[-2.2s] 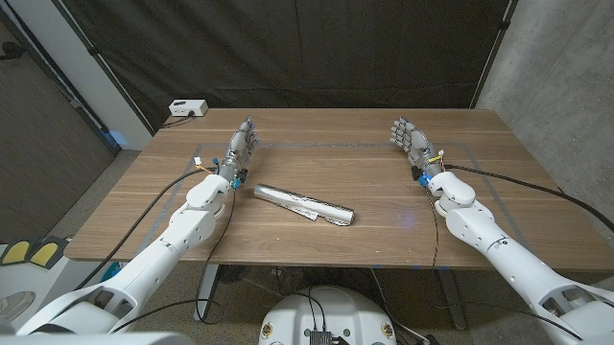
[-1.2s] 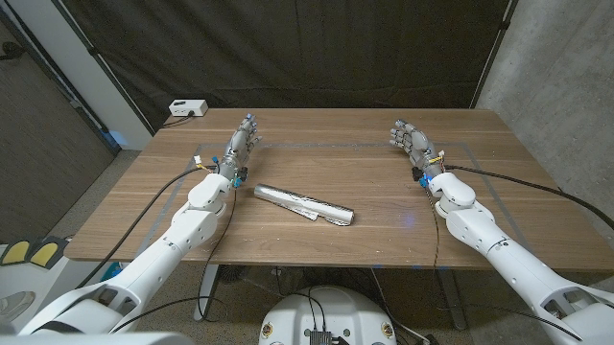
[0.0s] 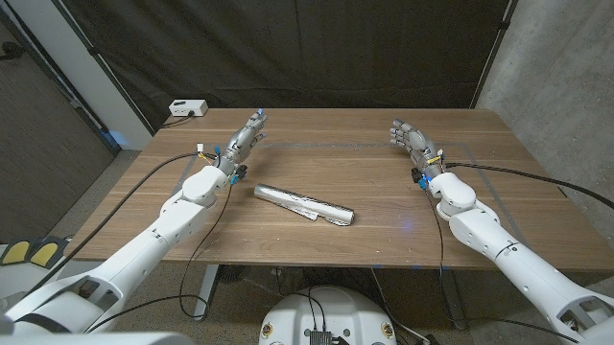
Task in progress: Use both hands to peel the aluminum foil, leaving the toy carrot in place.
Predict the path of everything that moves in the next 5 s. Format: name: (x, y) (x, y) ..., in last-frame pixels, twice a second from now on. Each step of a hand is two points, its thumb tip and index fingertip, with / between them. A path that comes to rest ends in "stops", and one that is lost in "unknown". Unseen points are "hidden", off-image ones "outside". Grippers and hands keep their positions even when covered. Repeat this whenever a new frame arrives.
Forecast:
left robot hand: (266, 134)/(260, 110) (276, 118)/(272, 106) (282, 125)/(277, 107) (284, 136)/(284, 115) (287, 147)/(290, 124) (286, 156)/(293, 136) (285, 164)/(294, 147) (283, 170)/(294, 155) (284, 175)/(296, 161) (287, 180)/(300, 167) (291, 186)/(305, 173)
right robot hand: (391, 141)/(395, 121) (389, 144)/(392, 124) (383, 147)/(386, 128) (378, 145)/(381, 127) (374, 144)/(376, 126) (370, 144)/(372, 125) stops

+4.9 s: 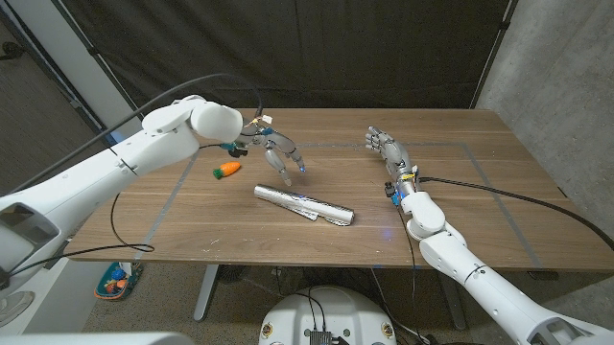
left robot hand: (290, 185)/(304, 172) (295, 192)/(308, 180) (298, 198)/(312, 186) (299, 202)/(314, 190) (301, 205)/(316, 195) (303, 207)/(316, 199) (304, 209)/(316, 201) (305, 213)/(317, 204) (308, 216)/(318, 205) stops

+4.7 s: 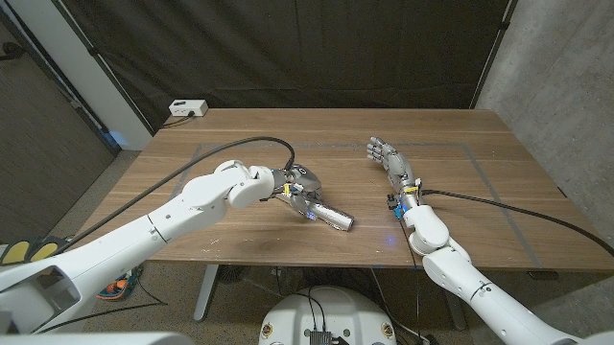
aluminum foil roll: (307, 205) (306, 204) (305, 203) (312, 195) (317, 176) (316, 162) (316, 149) (316, 142) (315, 135) stops
left robot hand: (311, 218)/(319, 202) (313, 213)/(318, 198) (316, 209)/(316, 194) (321, 196)/(319, 183) (324, 172)/(320, 163) (321, 156)/(316, 149) (318, 143)/(314, 138) (315, 134)/(317, 133) (312, 126)/(320, 127) (309, 124)/(320, 125) (307, 121)/(318, 120)
right robot hand: (368, 155)/(371, 137) (368, 154)/(370, 136) (367, 154)/(370, 135) (366, 152)/(369, 134) (365, 149)/(367, 131) (363, 146)/(365, 128) (360, 143)/(362, 125) (356, 138)/(356, 120) (352, 133)/(351, 115) (345, 122)/(345, 109) (341, 117)/(340, 108)

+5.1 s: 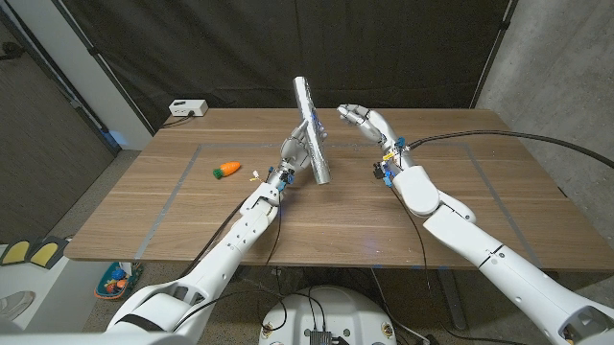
aluminum foil roll: (312, 130) (309, 126) (304, 128) (300, 133) stops
left robot hand: (306, 121)/(318, 119) (301, 116)/(316, 115) (294, 112)/(313, 111) (288, 108)/(310, 107) (286, 108)/(310, 104) stops
right robot hand: (341, 116)/(339, 107) (335, 110)/(339, 104) (330, 108)/(337, 102) (326, 114)/(331, 105) (319, 121)/(324, 110) (312, 126)/(319, 114) (304, 129)/(314, 116) (299, 128)/(309, 116) (296, 126)/(305, 117) stops

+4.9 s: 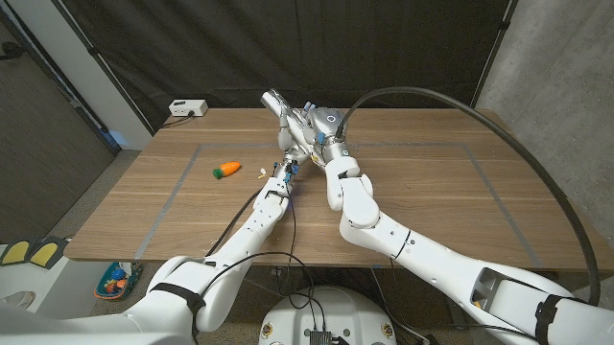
aluminum foil roll: (297, 132) (297, 132) (297, 128) (298, 123) (299, 119) (300, 115) (299, 109) (296, 105) (294, 101) (299, 112) (303, 122)
left robot hand: (283, 106)/(308, 103) (278, 107)/(305, 102) (274, 108)/(302, 103) (273, 108)/(300, 104) (272, 109)/(299, 105) (271, 109)/(298, 106) (270, 110)/(296, 106) (268, 111)/(293, 106) stops
right robot hand: (296, 124)/(303, 116) (304, 119)/(306, 108) (311, 115)/(312, 103) (314, 109)/(318, 98) (316, 103)/(320, 91) (316, 96)/(321, 83) (315, 88)/(321, 74) (315, 82)/(321, 69) (314, 77)/(321, 63) (299, 76)/(319, 55) (283, 74)/(316, 49)

